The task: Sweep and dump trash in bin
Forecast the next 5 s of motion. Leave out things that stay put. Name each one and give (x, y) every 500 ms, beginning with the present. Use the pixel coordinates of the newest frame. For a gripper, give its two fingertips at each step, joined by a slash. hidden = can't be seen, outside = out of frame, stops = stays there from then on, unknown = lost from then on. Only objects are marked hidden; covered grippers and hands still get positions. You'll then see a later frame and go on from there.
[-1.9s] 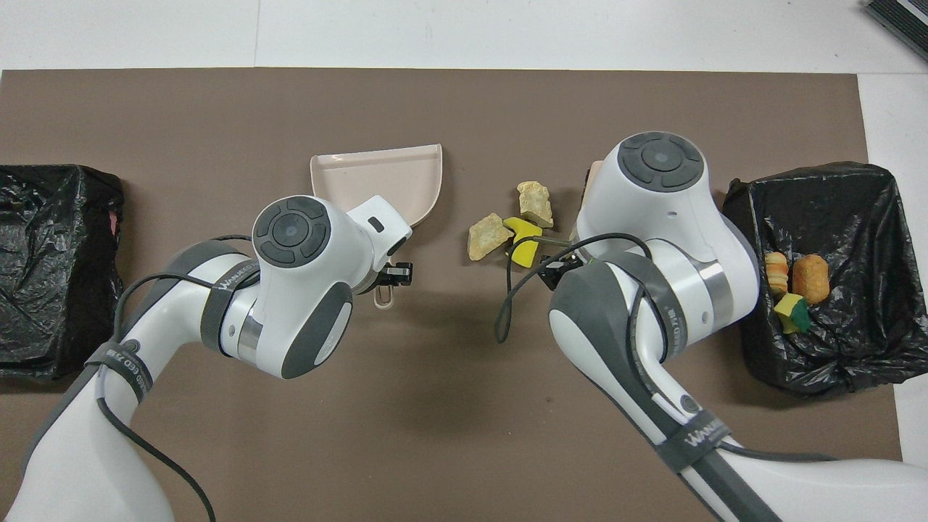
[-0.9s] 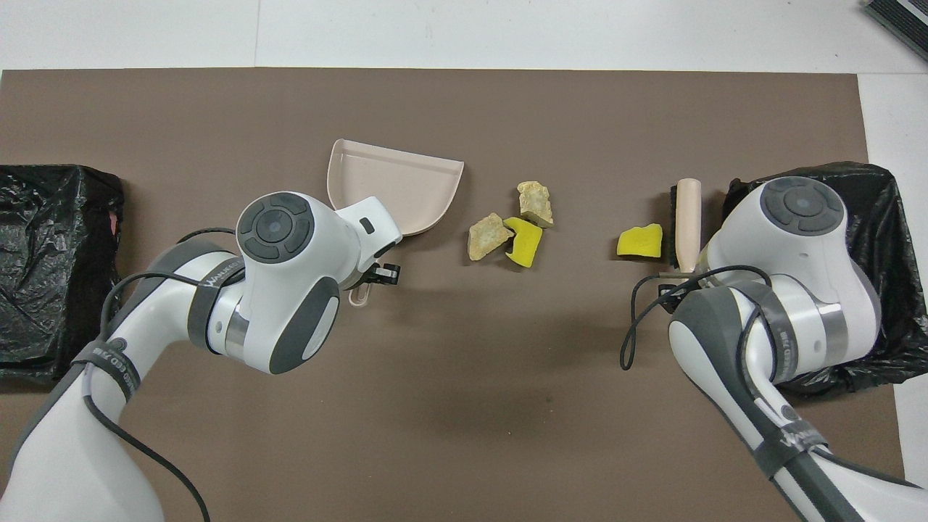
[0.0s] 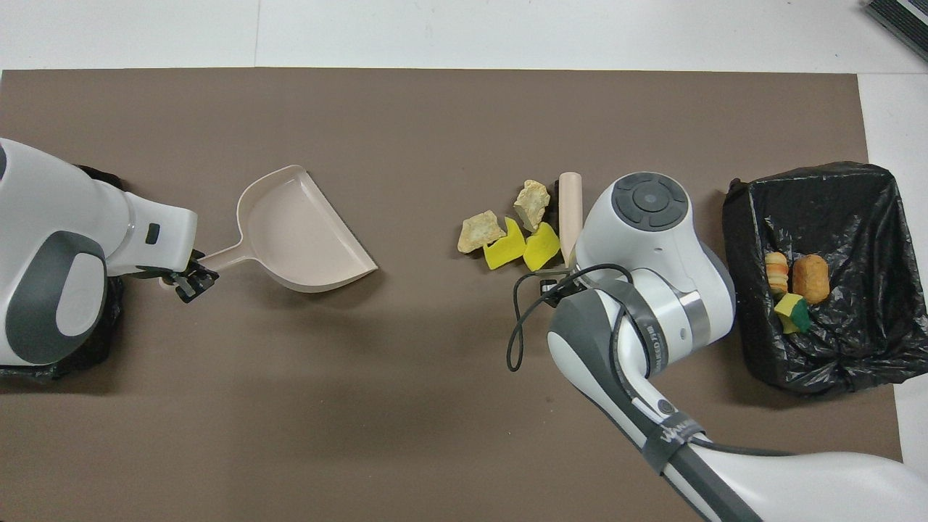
beige dustpan: (293, 235) (306, 271) (339, 271) (345, 271) (345, 271) (343, 271) (338, 271) (335, 271) (331, 269) (313, 260) (238, 280)
beige hand brush: (573, 258) (538, 255) (484, 276) (429, 313) (396, 336) (387, 332) (387, 326) (394, 335) (406, 352) stops
wedge-shaped bread piece: (480, 232) (466, 235) (426, 248) (374, 281) (341, 301) (341, 299) (342, 300) (342, 300) (339, 297) (323, 285) (246, 309)
pale lumpy bread piece: (532, 203) (505, 203) (451, 223) (397, 256) (362, 276) (362, 275) (364, 272) (365, 271) (362, 268) (345, 255) (271, 276)
notched yellow-green sponge piece: (505, 245) (477, 268) (424, 287) (391, 316) (350, 337) (322, 342) (322, 358) (322, 368) stops
yellow-green sponge piece: (542, 248) (508, 257) (459, 277) (411, 303) (373, 331) (353, 348) (353, 356) stops
robot's left gripper: (206, 276)/(194, 260) (211, 319)/(204, 301) (254, 319)/(247, 301) (255, 318)/(247, 300) (254, 319)/(247, 301) (251, 320)/(243, 303) (249, 321)/(241, 304) (258, 331)/(238, 297) (275, 322)/(263, 301) (265, 309)/(256, 294) (145, 319)/(139, 301)
robot's right gripper: (585, 306)/(569, 306) (549, 303)/(533, 304) (491, 324)/(476, 325) (443, 366)/(427, 368) (413, 396)/(396, 399) (399, 391)/(381, 394) (386, 358)/(368, 360) (401, 400)/(383, 399) (414, 417)/(395, 416) (416, 417)/(397, 416) (406, 410)/(387, 409)

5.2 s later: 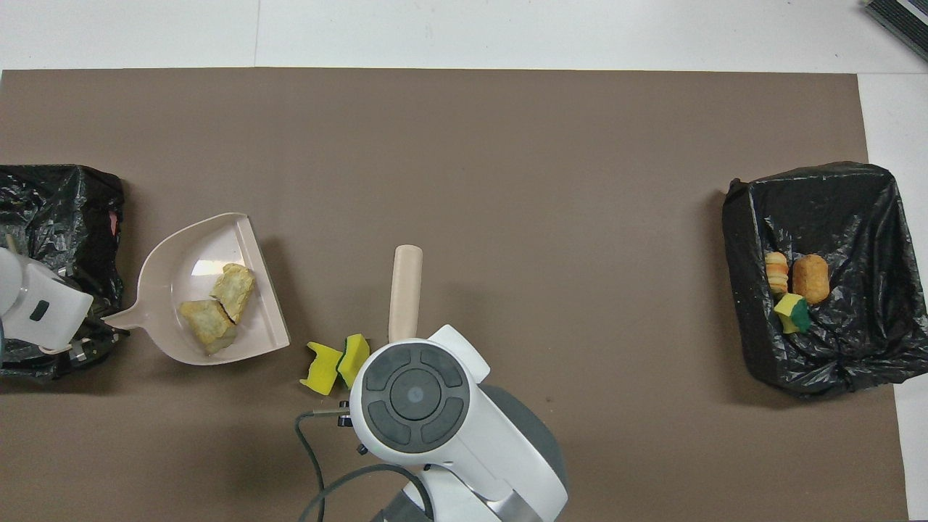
beige dustpan: (200, 293) (190, 332) (215, 351) (246, 355) (274, 349) (279, 337) (274, 325) (253, 305) (170, 260) (53, 195) (10, 210)
beige hand brush: (399, 354) (399, 397) (375, 396) (345, 387) (325, 393) (335, 391) (359, 383) (388, 384) (418, 423) (424, 443) (424, 442)
wedge-shaped bread piece: (206, 325) (199, 356) (223, 376) (248, 387) (269, 390) (271, 379) (271, 367) (251, 352) (174, 312) (55, 248) hidden
pale lumpy bread piece: (233, 290) (232, 327) (256, 348) (265, 354) (265, 346) (275, 327) (269, 317) (247, 299) (163, 254) (34, 193) hidden
notched yellow-green sponge piece: (322, 368) (322, 368) (320, 367) (304, 366) (286, 364) (285, 358) (293, 339) (270, 321) (187, 275) (62, 208) hidden
yellow-green sponge piece: (354, 361) (354, 361) (349, 357) (327, 356) (307, 360) (309, 353) (319, 340) (301, 319) (223, 269) (101, 196) hidden
robot's left gripper: (111, 335)/(107, 317) (100, 362)/(97, 343) (136, 384)/(134, 364) (171, 384)/(169, 365) (211, 385)/(206, 367) (209, 380)/(204, 363) (207, 375)/(199, 358) (192, 364)/(184, 347) (91, 325)/(80, 307) outside outside
robot's right gripper: (408, 416)/(389, 416) (407, 457)/(388, 457) (382, 451)/(366, 450) (346, 442)/(329, 442) (315, 463)/(297, 464) (336, 449)/(319, 451) (365, 439)/(347, 441) (399, 439)/(381, 440) (435, 492)/(417, 492) stops

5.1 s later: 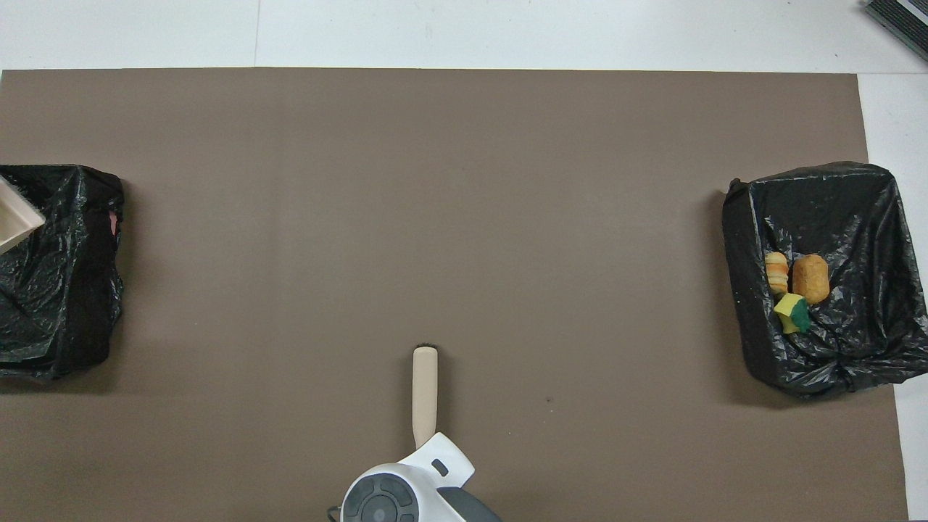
beige dustpan: (4, 218) hidden hidden hidden hidden (22, 186) (135, 140) (345, 187) (420, 215) (423, 230) (425, 241)
robot's left gripper: outside outside outside outside outside outside (93, 213)/(71, 200) (364, 264)/(344, 261) (415, 278)/(397, 277) (423, 294)/(405, 293) (423, 283)/(372, 281)
robot's right gripper: (432, 497)/(414, 497) (446, 461)/(405, 457) (552, 413)/(489, 399) (688, 346)/(614, 324) (769, 279)/(689, 265) (785, 248)/(705, 238) (796, 246)/(716, 234) (807, 243)/(726, 230) (816, 245)/(734, 232) (830, 266)/(747, 256) (842, 267)/(759, 255)

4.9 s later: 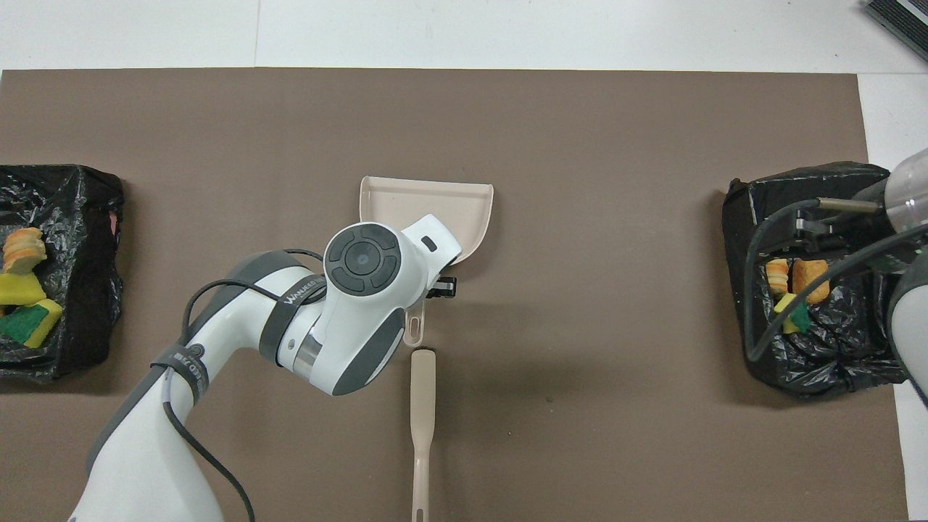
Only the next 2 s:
robot's left gripper: (430, 288)/(389, 285) (328, 259)/(268, 259) (179, 269)/(110, 265) (95, 283)/(5, 276) (86, 275)/outside

